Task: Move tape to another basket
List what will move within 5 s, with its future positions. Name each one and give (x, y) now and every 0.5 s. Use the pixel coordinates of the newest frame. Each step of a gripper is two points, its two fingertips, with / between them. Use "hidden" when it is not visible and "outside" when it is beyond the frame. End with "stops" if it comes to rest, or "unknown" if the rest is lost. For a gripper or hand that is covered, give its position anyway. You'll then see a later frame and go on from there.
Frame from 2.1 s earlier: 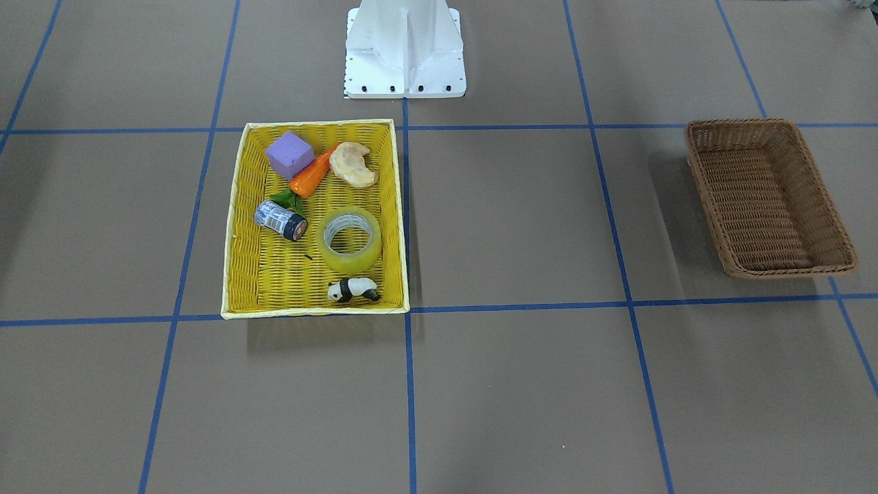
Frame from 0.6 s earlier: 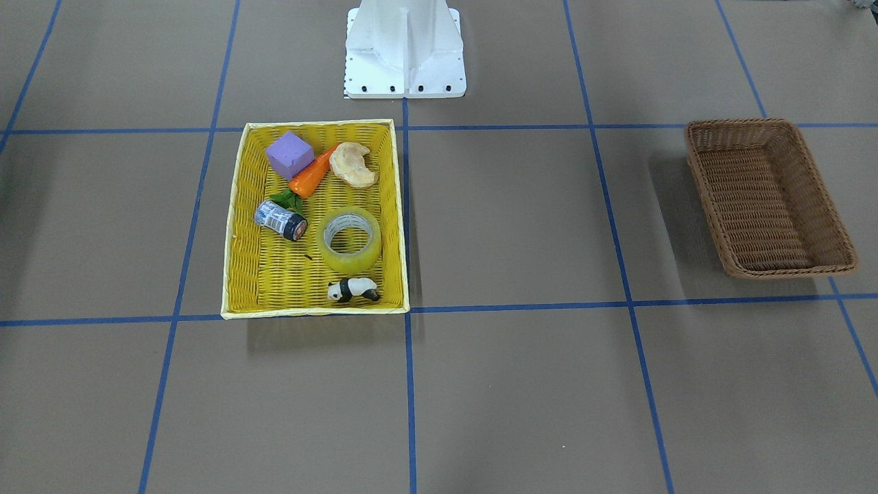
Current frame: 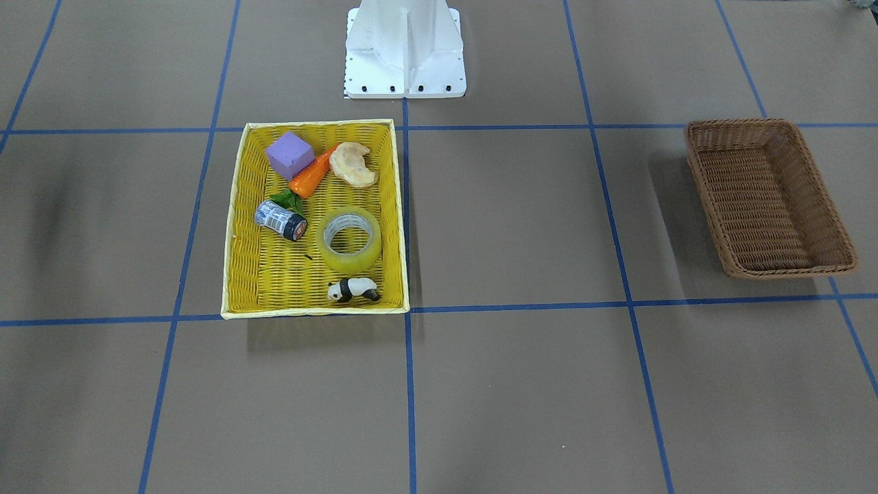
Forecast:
yellowish roll of tape: (351, 239) (351, 239) (351, 239) (351, 239) (351, 239) (351, 238) (353, 234) (370, 231) (386, 227) (404, 224) (478, 249)
robot's left gripper: outside outside outside outside outside outside outside outside outside outside/(849, 241) (810, 279)/(760, 249)
robot's right gripper: outside (124, 225)/(64, 261) (265, 219)/(215, 251) (325, 218)/(277, 241) (339, 223)/(294, 242) (341, 235)/(302, 251) (331, 243)/(321, 248) (326, 245)/(315, 250) (341, 242)/(329, 247) (378, 234)/(366, 240) (453, 260)/(441, 266)

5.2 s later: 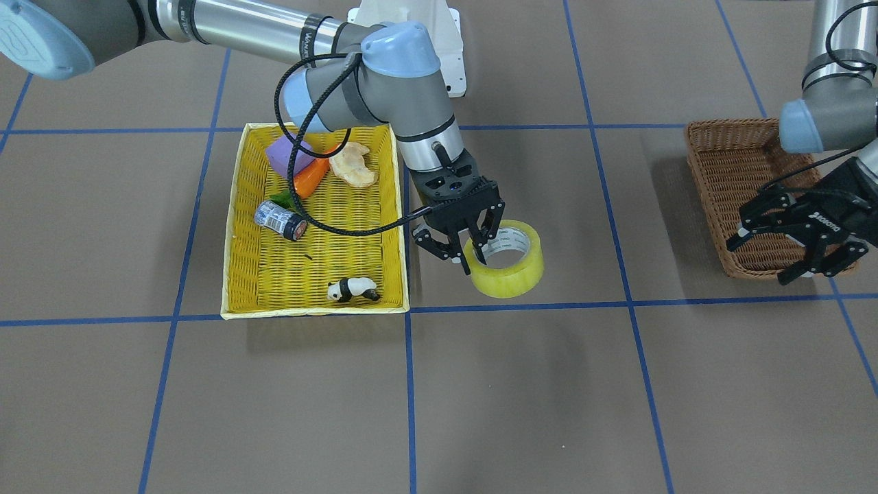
yellowish roll of tape: (505, 258) (546, 249) (562, 242) (573, 235) (579, 229) (578, 225) (579, 222) (580, 220) (621, 217) (661, 214) (702, 212)
robot's left gripper: (780, 279)/(732, 248) (673, 267)/(632, 233) (634, 251)/(597, 213) (628, 246)/(591, 207) (625, 242)/(589, 202) (614, 234)/(589, 206) (609, 231)/(589, 207) (612, 232)/(592, 208) (624, 236)/(603, 212) (666, 239)/(645, 218) (729, 223)/(710, 204)
robot's right gripper: (479, 268)/(467, 273) (523, 260)/(510, 265) (535, 259)/(523, 265) (548, 252)/(536, 258) (558, 241)/(545, 248) (555, 238)/(543, 245) (560, 221)/(536, 237) (549, 190)/(501, 226) (514, 200)/(464, 235) (411, 288)/(353, 311) (279, 342)/(210, 362)

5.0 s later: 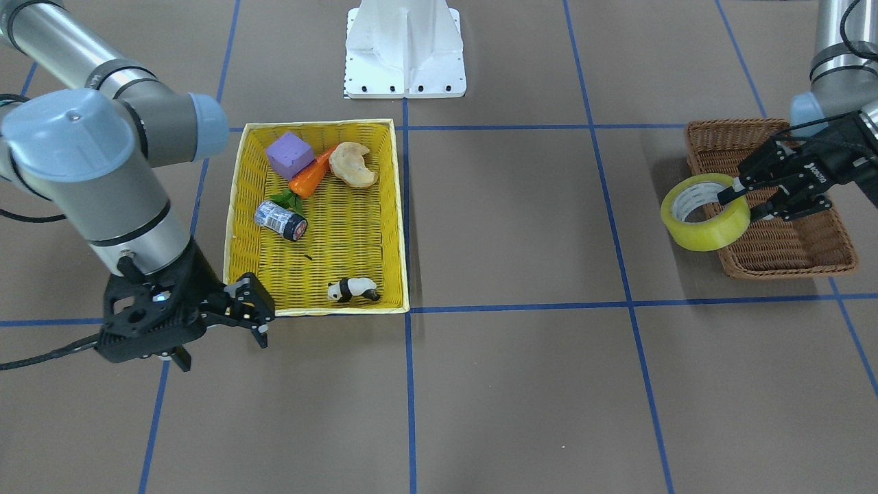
yellowish roll of tape: (705, 211) (734, 203) (763, 194) (778, 190) (779, 191) (781, 196) (782, 201) stops
robot's left gripper: (735, 221)/(716, 202) (791, 198)/(775, 184) (804, 191)/(789, 180) (806, 194)/(791, 183) (806, 195)/(792, 184) (818, 195)/(793, 176) (848, 197)/(822, 178) outside outside outside outside
robot's right gripper: (266, 344)/(197, 365) (109, 355)/(32, 382) outside outside outside outside outside outside outside outside outside

